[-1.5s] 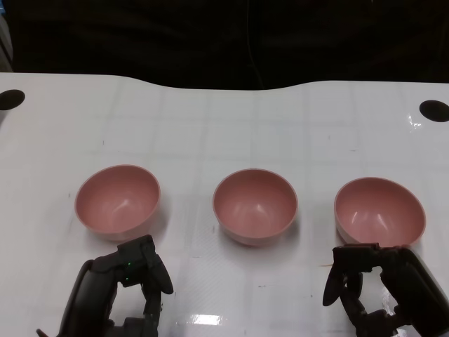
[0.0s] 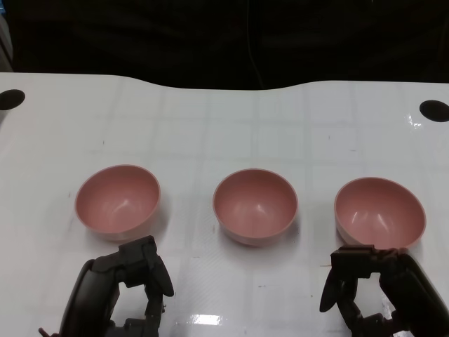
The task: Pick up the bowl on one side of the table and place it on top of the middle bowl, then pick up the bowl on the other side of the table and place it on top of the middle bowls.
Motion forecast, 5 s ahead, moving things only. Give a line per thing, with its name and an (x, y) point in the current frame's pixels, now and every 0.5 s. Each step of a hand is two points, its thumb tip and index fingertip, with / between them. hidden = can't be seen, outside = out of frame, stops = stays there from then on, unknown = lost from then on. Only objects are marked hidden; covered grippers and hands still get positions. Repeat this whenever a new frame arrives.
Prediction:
pink bowl: (118, 203) (118, 203) (118, 203) (118, 203) (118, 203) (120, 200) (136, 180) (174, 155) (228, 167) (255, 178) (251, 180)
left robot hand: (149, 274)/(171, 296) (152, 267)/(167, 244) (155, 260)/(162, 193) (153, 250)/(155, 170) (148, 250)/(149, 188) (146, 248)/(152, 211) (156, 222)/(164, 200) (189, 202)/(189, 183) (233, 213)/(234, 194) (253, 225)/(263, 205) (239, 227)/(258, 204)
right robot hand: (341, 289)/(322, 311) (339, 290)/(319, 312) (337, 292)/(317, 313) (334, 292)/(314, 313) (332, 294)/(311, 316) (333, 298)/(311, 320) (333, 298)/(311, 320) (333, 297)/(311, 320) (332, 297)/(310, 319) (330, 297)/(308, 318) (329, 295)/(307, 317)

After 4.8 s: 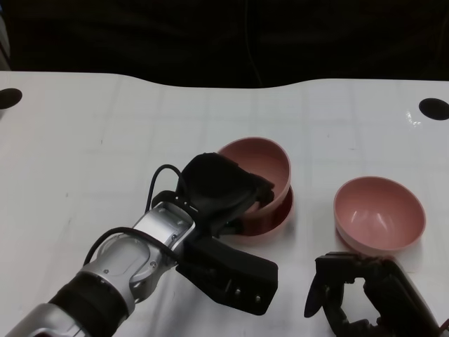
pink bowl: (250, 178) (253, 183) (256, 188) (258, 192) stops
pink bowl: (380, 217) (380, 217) (380, 217) (380, 217) (380, 217) (380, 217) (380, 217) (378, 214) (375, 210) (373, 206) (342, 178)
left robot hand: (245, 225)/(264, 205) (231, 231)/(250, 202) (217, 238)/(235, 199) (203, 245)/(221, 197) (149, 251)/(175, 263) (138, 257)/(159, 279) (136, 259)/(157, 281) (138, 259)/(158, 281) (139, 259)/(160, 281) stops
right robot hand: (328, 295)/(307, 317) (330, 296)/(308, 318) (332, 297)/(310, 319) (333, 298)/(311, 319) (339, 299)/(317, 321) (333, 277)/(313, 258) (350, 269)/(338, 211) (354, 263)/(348, 209) (354, 257)/(352, 217) (353, 251)/(356, 225) (328, 227)/(331, 204)

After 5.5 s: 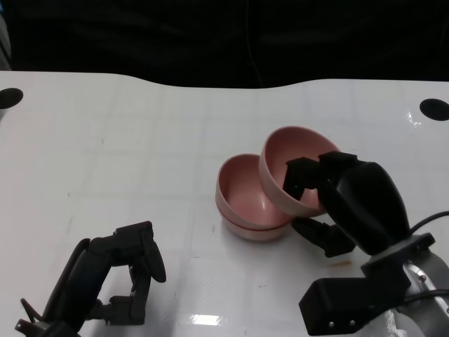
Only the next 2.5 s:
pink bowl: (304, 172) (280, 185) (261, 195) stops
right robot hand: (292, 223)/(296, 199) (275, 229)/(264, 195) (263, 237)/(239, 190) (272, 253)/(252, 181) (299, 270)/(283, 210) (320, 283)/(300, 258)

